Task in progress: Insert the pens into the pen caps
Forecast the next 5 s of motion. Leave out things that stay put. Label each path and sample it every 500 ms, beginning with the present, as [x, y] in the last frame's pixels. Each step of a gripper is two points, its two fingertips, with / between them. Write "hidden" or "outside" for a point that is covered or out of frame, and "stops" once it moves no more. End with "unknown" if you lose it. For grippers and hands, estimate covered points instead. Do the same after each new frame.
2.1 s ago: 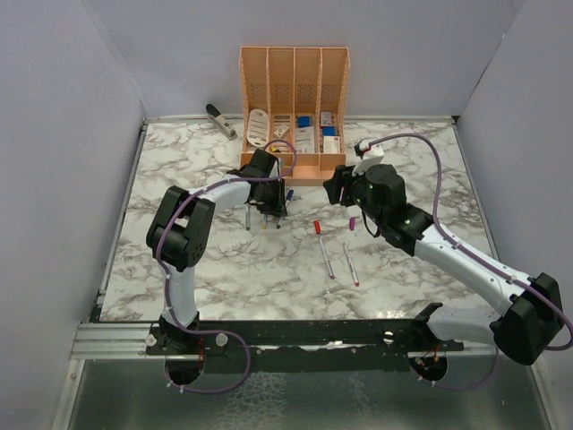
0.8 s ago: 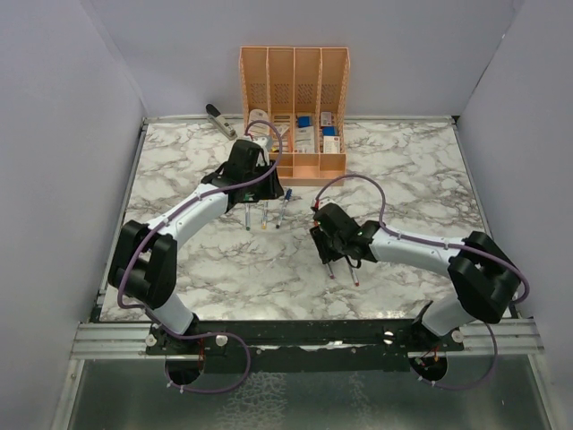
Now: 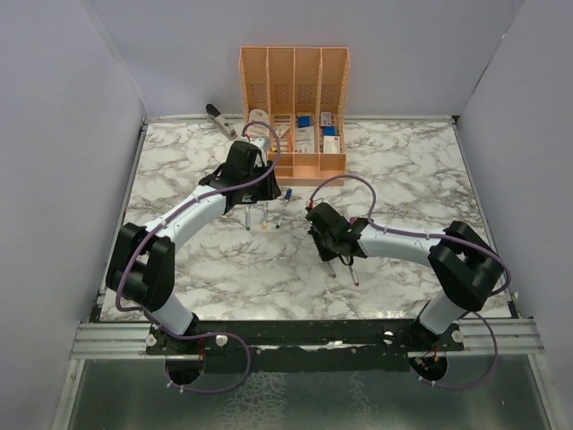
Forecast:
white pen with purple tip: [327, 257] [326, 227] [325, 197] [320, 188] [314, 188] [314, 187] [308, 192] [306, 194] [305, 197] stops
robot's left gripper: [274, 193]/[280, 193] [274, 192]/[280, 193] [302, 199]/[306, 204] [316, 198]/[318, 206] [319, 195]/[321, 202] [320, 196]/[321, 196] [314, 199]/[314, 200] [312, 202]/[313, 202] [310, 206]/[311, 206] stops
robot's right gripper: [322, 253]/[323, 253] [315, 230]/[316, 230] [328, 187]/[329, 187] [320, 182]/[321, 182] [315, 183]/[316, 182] [313, 182]/[315, 182] [345, 169]/[359, 169] [367, 195]/[369, 195] [348, 224]/[358, 225] [345, 226]/[356, 227] [351, 221]/[362, 223]

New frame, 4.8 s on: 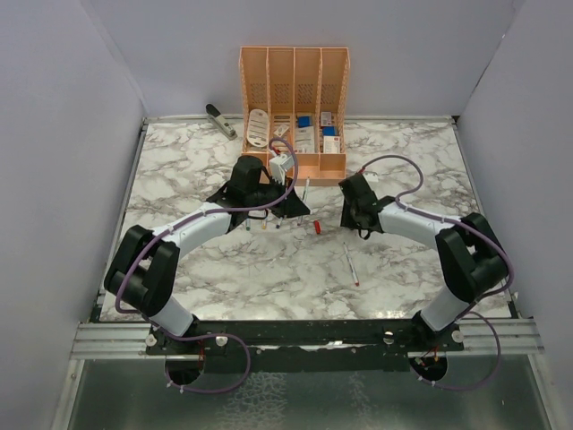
white pen with purple tip: [304, 202] [304, 202] [304, 201] [304, 201] [304, 201] [304, 201] [312, 199] [321, 197] [324, 196] stops
purple pen cap: hidden hidden [353, 223] [353, 223] [352, 222] [350, 206] [346, 166] [339, 154] [335, 153] [334, 156] [333, 159]
robot's left gripper: [309, 210]/[309, 210] [309, 210]/[309, 211] [309, 209]/[310, 209] [309, 209]/[309, 209] [309, 209]/[309, 209] [309, 209]/[309, 209] [315, 207]/[316, 208] [327, 206]/[328, 206] [329, 205]/[329, 205] stops
robot's right gripper: [347, 221]/[358, 222] [350, 220]/[360, 222] [347, 218]/[354, 219] [348, 221]/[355, 222] [351, 222]/[353, 222] [351, 213]/[352, 213] [347, 157]/[348, 157] [338, 150]/[339, 150] [334, 152]/[335, 152] [334, 156]/[335, 156] [334, 157]/[335, 157]

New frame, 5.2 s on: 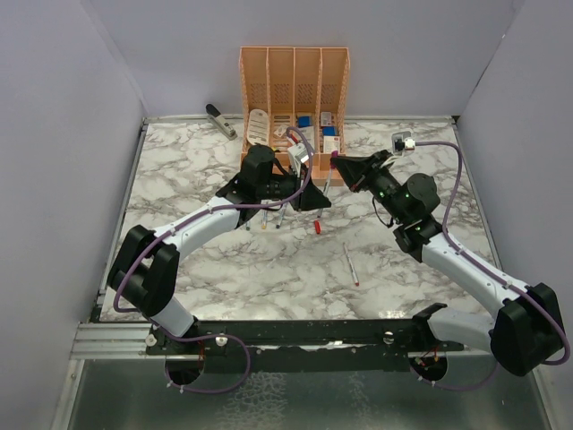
white pen with purple tip: [326, 193] [326, 193] [326, 193] [326, 193] [326, 192] [325, 191] [324, 190] [316, 187] [306, 192] [302, 205] [304, 214]
purple pen cap: [333, 159] [332, 158] [333, 159] [333, 160] [332, 161] [330, 164] [326, 167] [317, 165] [305, 170] [299, 183] [302, 193]
robot's left gripper: [330, 202]/[331, 203] [331, 203]/[331, 204] [331, 203]/[331, 203] [331, 203]/[331, 203] [331, 203]/[331, 203] [331, 200]/[332, 200] [330, 197]/[331, 197] [321, 191]/[321, 191] [313, 195]/[314, 195] [295, 188]/[307, 193] [279, 194]/[294, 199]
robot's right gripper: [334, 157]/[335, 157] [334, 155]/[335, 154] [335, 154]/[336, 154] [335, 158]/[335, 158] [334, 159]/[335, 159] [330, 163]/[330, 162] [326, 167]/[327, 167] [315, 165]/[316, 165] [307, 168]/[308, 168] [300, 181]/[301, 181] [303, 191]/[304, 191]

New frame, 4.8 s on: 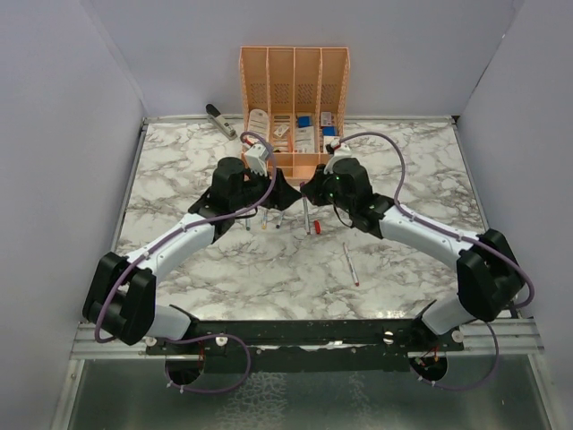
purple pen cap: [303, 190] [302, 194] hidden hidden [312, 200] stops
white pen with red tip: [351, 264] [351, 264] [351, 264] [351, 264] [351, 264] [351, 264] [350, 264] [341, 251] [327, 201] [319, 186] [306, 182]
robot's left gripper: [286, 189]/[301, 194] [271, 197]/[288, 201] [270, 197]/[286, 201] [270, 197]/[286, 201] [273, 199]/[289, 204] [279, 196]/[295, 201] [280, 197]/[295, 201] [280, 196]/[295, 201] [294, 200]/[305, 209] [302, 199]/[311, 207] [304, 198]/[313, 207]
robot's right gripper: [304, 187]/[305, 187] [300, 195]/[301, 195] [302, 194]/[303, 195] [300, 195]/[314, 196] [322, 198]/[332, 198] [347, 246]/[356, 246] [349, 257]/[353, 257] [340, 244]/[342, 244] [332, 181]/[333, 181] [320, 176]/[321, 176] [306, 173]/[307, 173]

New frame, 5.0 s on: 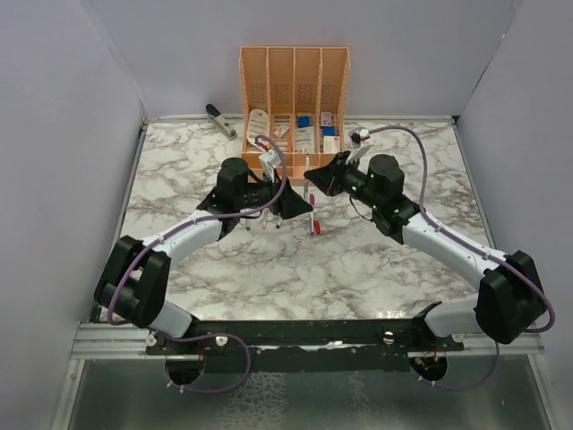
white pen with red tip: [306, 182] [303, 184] [301, 185] [298, 189] [287, 201] [285, 209] stops
robot's left gripper: [304, 198]/[313, 207] [308, 199]/[311, 202] [310, 197]/[311, 198] [305, 202]/[306, 203] [292, 214]/[293, 214] [290, 224]/[292, 224] stops
robot's right gripper: [306, 173]/[307, 173] [303, 178]/[303, 177] [301, 178]/[302, 178] [309, 173]/[313, 171] [329, 210]/[333, 209] [323, 228]/[330, 227] [318, 225]/[325, 223] [318, 226]/[326, 225] [316, 225]/[324, 224] stops

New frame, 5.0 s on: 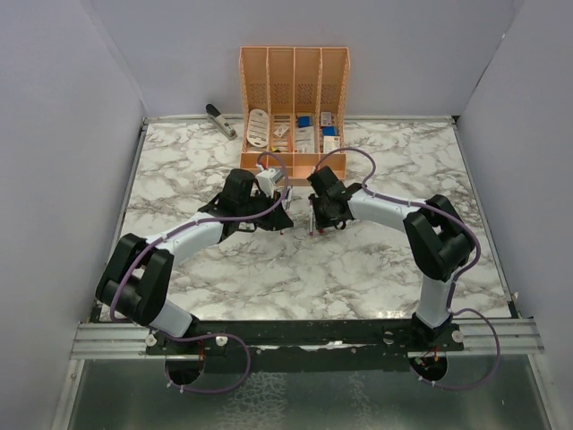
white pen with red tip: [286, 210] [288, 211] [294, 211] [315, 200] [316, 198] [316, 198] [316, 198] [315, 197] [314, 196] [309, 195] [303, 193]
red pen cap: [321, 227] [322, 222] [329, 172] [329, 167] [328, 161] [326, 163] [323, 166] [321, 167] [319, 171] [314, 173] [305, 171]
robot's left gripper: [292, 223]/[293, 223] [292, 224]/[294, 225] [299, 225]/[300, 226] [321, 212]/[322, 213] [322, 212]/[323, 213] [322, 213]/[323, 214] [322, 213]/[323, 214] [320, 212]/[321, 213] [319, 211]/[320, 212] [316, 208]/[317, 209] [309, 203]/[311, 204]
robot's right gripper: [318, 227]/[321, 226] [322, 224]/[325, 223] [331, 170]/[333, 170] [329, 166]/[331, 165] [327, 160]/[329, 160] [325, 162]/[327, 162] [322, 165]/[324, 165] [320, 167]/[322, 166] [319, 170]/[321, 170] [312, 176]/[314, 175] [304, 173]/[306, 173]

